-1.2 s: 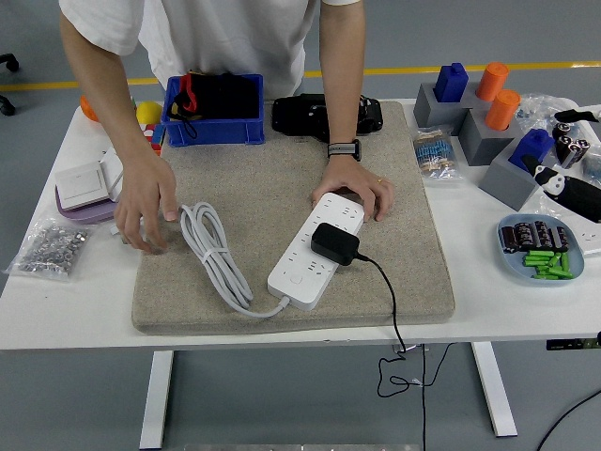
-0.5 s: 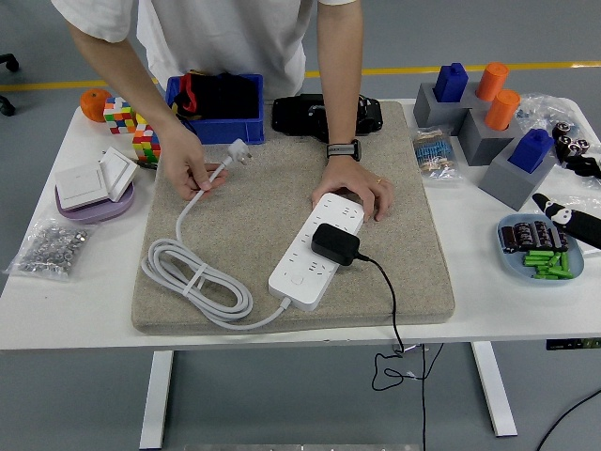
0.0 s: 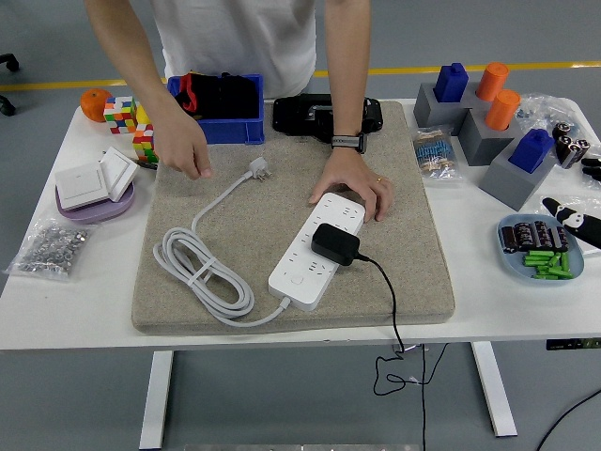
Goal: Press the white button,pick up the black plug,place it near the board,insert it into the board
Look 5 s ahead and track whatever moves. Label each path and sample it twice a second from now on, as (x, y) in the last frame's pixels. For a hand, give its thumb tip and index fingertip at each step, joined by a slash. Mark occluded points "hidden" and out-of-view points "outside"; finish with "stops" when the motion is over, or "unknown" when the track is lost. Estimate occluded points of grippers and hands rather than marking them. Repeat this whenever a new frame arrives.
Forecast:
human hand on the right: (312, 201)/(366, 221) (357, 70)/(361, 63) (100, 21)/(106, 21) outside outside outside outside outside outside outside outside
right robot hand: (545, 200)/(582, 162) (570, 194)/(599, 158) outside outside outside outside outside outside outside outside outside

